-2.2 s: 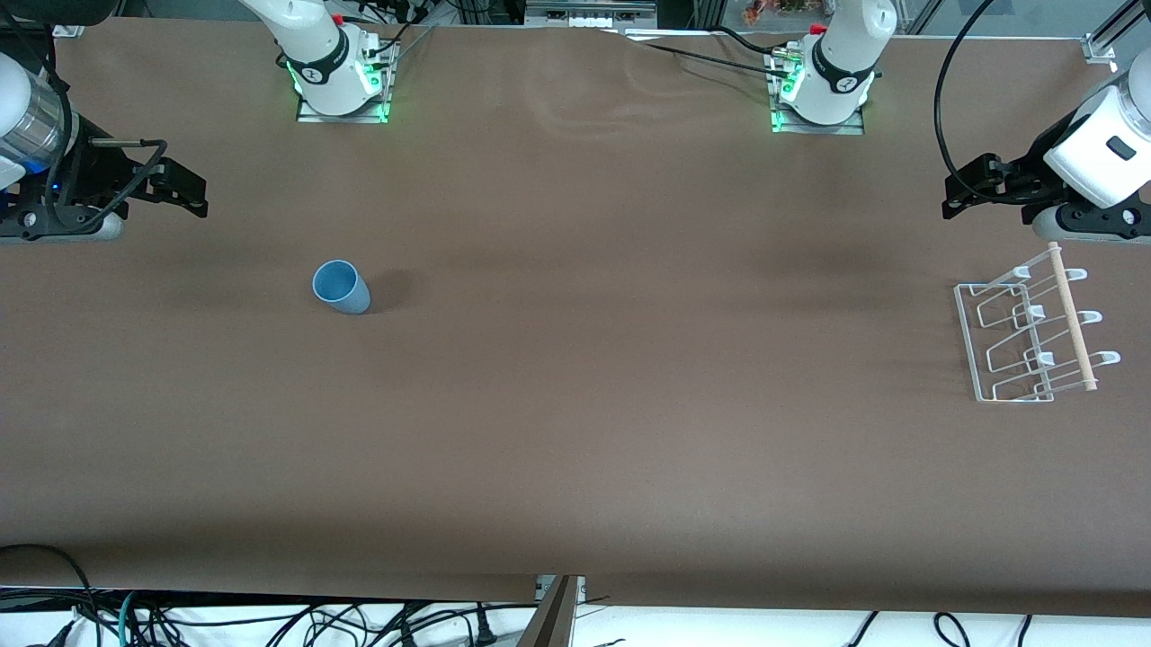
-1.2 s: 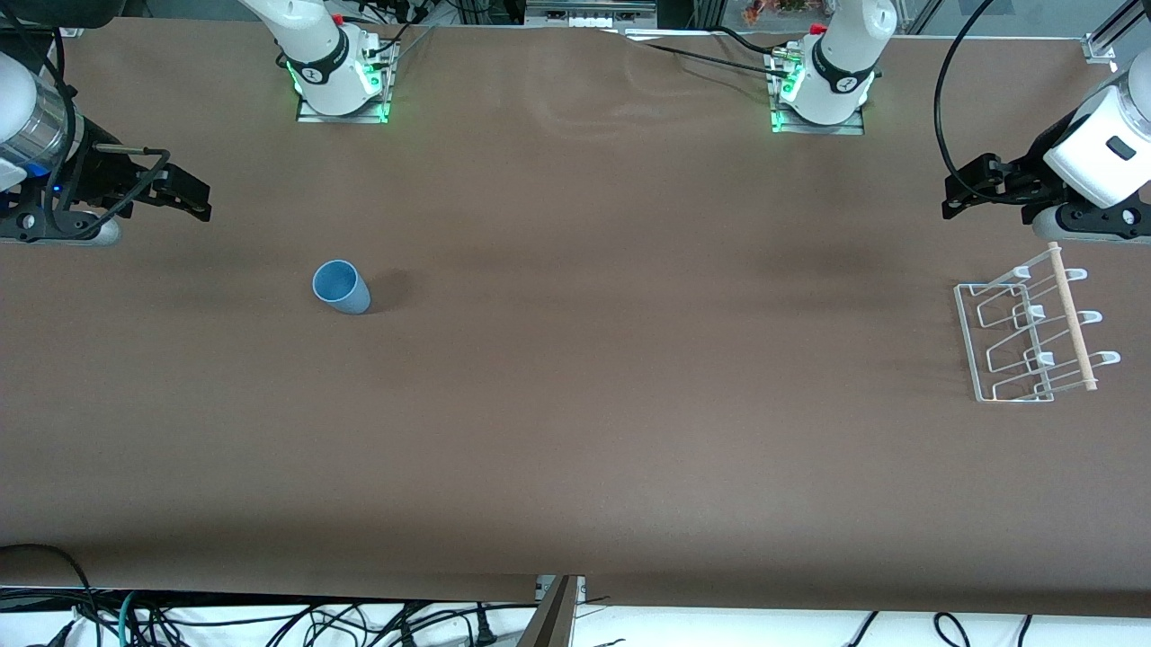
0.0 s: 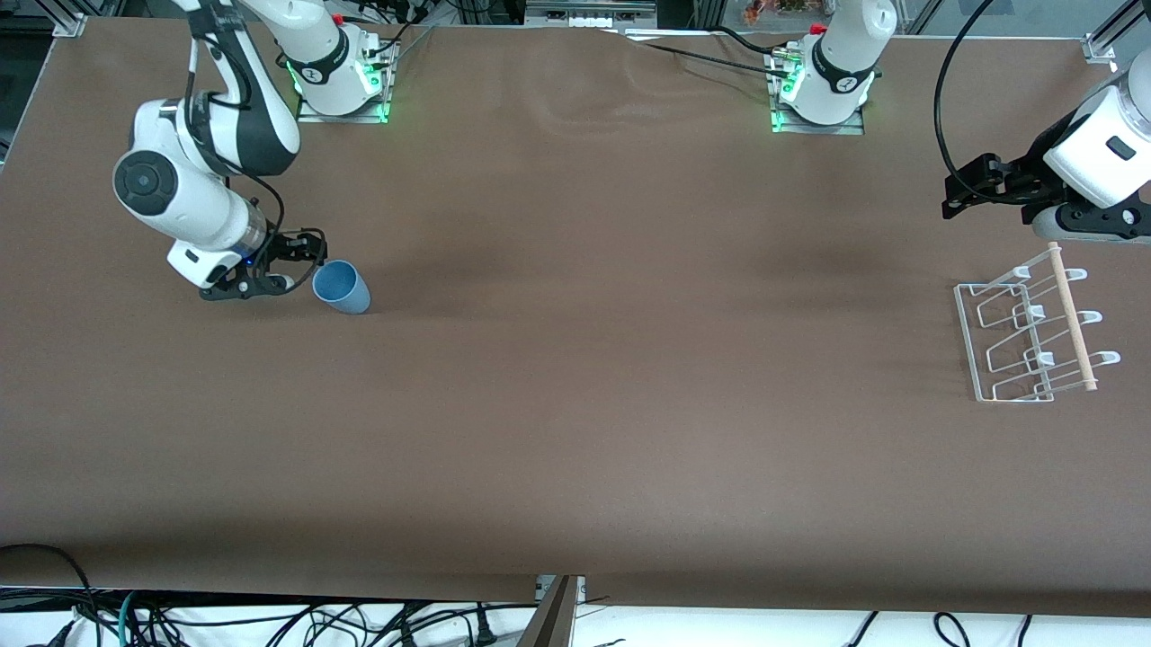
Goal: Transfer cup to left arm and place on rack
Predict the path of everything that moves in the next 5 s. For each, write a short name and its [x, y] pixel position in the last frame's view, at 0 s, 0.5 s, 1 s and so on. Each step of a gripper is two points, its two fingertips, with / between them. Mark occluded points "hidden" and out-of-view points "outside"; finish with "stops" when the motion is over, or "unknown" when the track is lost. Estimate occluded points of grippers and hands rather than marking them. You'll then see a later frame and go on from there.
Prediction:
blue plastic cup: [342, 288] [342, 288] [345, 286] [374, 289] [478, 295] [588, 279] [634, 256] [679, 238] [690, 241] stops
robot's left gripper: [946, 211]/[1019, 216] [946, 211]/[1019, 216] [946, 211]/[1019, 216] [946, 211]/[1019, 216] [919, 205]/[990, 213] [860, 205]/[919, 234] [812, 222]/[853, 272] [740, 231]/[773, 294] [722, 239]/[741, 305] [727, 215]/[736, 284] [738, 203]/[742, 272]
robot's right gripper: [268, 267]/[318, 261] [282, 286]/[329, 280] [316, 290]/[331, 288] [340, 289]/[343, 289] [459, 292]/[461, 293] [601, 260]/[603, 262] [630, 237]/[632, 239] [679, 217]/[680, 219] [682, 225]/[684, 227] [688, 219]/[689, 221] [689, 218]/[690, 220]

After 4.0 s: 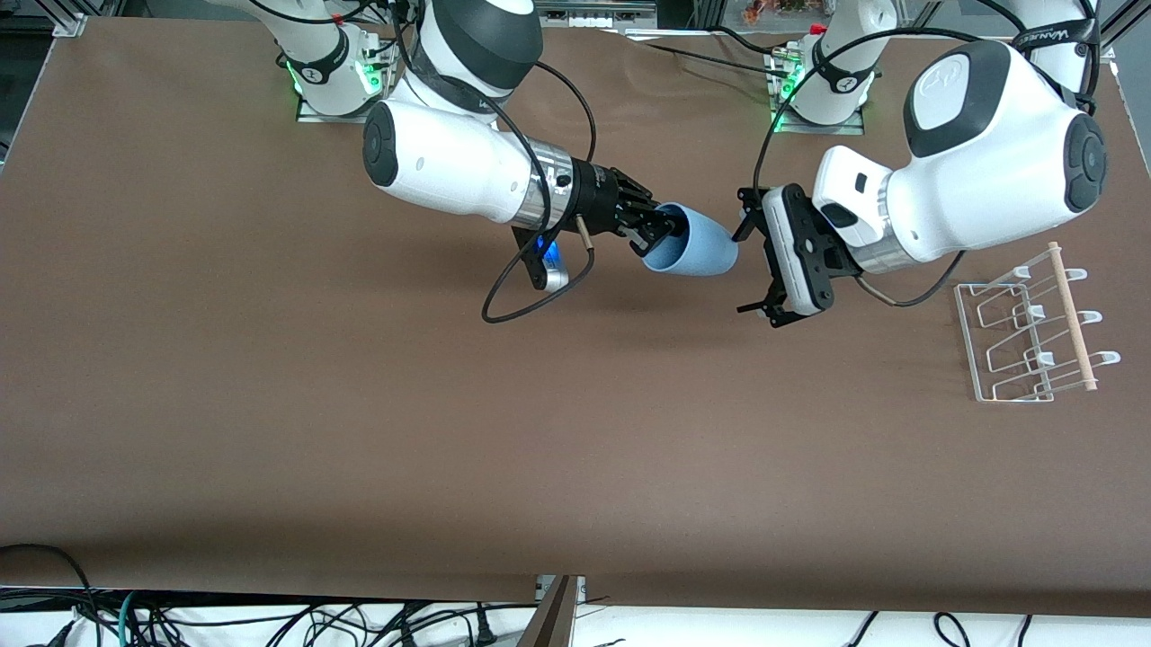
blue plastic cup: [691, 241] [693, 238] [695, 236] [698, 234] [698, 234] [700, 233] [707, 225] [755, 223] [831, 248] [912, 275] [1006, 282]
robot's left gripper: [721, 238]/[740, 305] [728, 213]/[737, 282] [738, 204]/[741, 273] [701, 209]/[704, 278] [698, 220]/[698, 270] [698, 220]/[698, 270] [702, 216]/[703, 265] [765, 192]/[766, 240] [846, 221]/[855, 265] [951, 243]/[968, 283] [1037, 246]/[1063, 282]
robot's right gripper: [683, 225]/[684, 227] [688, 219]/[689, 221] [689, 218]/[690, 220] [692, 218]/[694, 220] [693, 218]/[695, 220] [688, 216]/[696, 228] [633, 220]/[660, 266] [488, 234]/[517, 283] [291, 209]/[321, 248] [203, 217]/[252, 244] [212, 205]/[273, 219]

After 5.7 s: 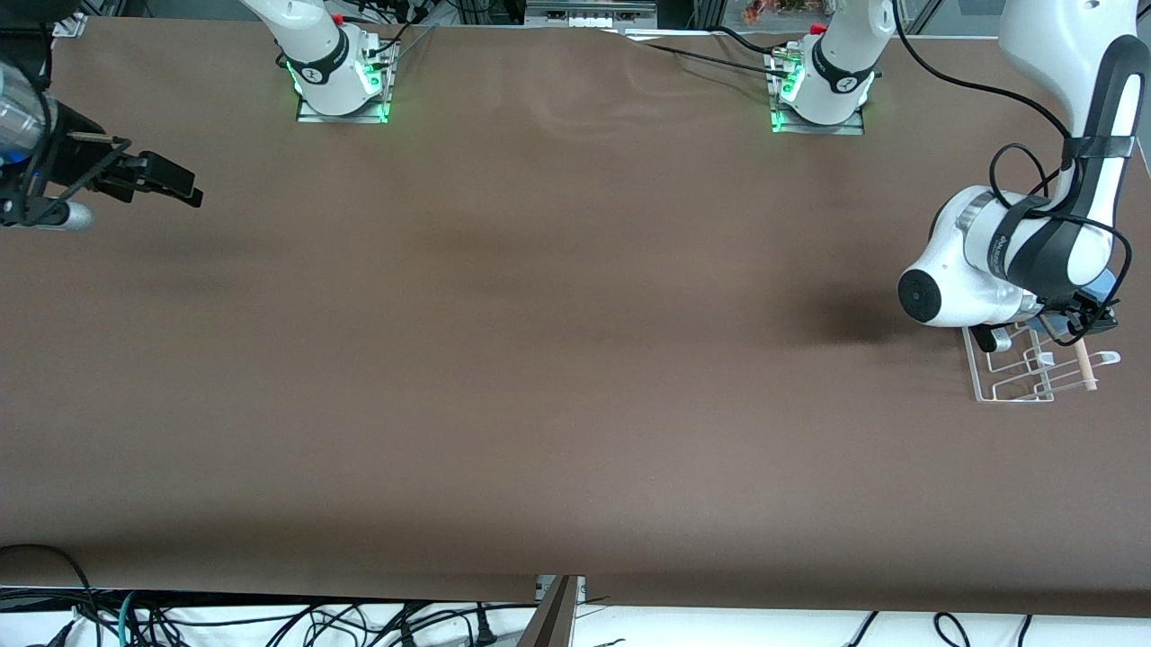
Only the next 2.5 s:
blue plastic cup: [1072, 300] [1062, 306] [1032, 318] [1010, 326] stops
robot's left gripper: [1095, 268]/[1117, 303] [1088, 271]/[1109, 306] [1076, 266]/[1104, 310] [1055, 261]/[1101, 303] [992, 270]/[1057, 297] [974, 284]/[1048, 306]
robot's right gripper: [134, 197]/[197, 201] [117, 205]/[181, 209] [105, 216]/[172, 220] stops

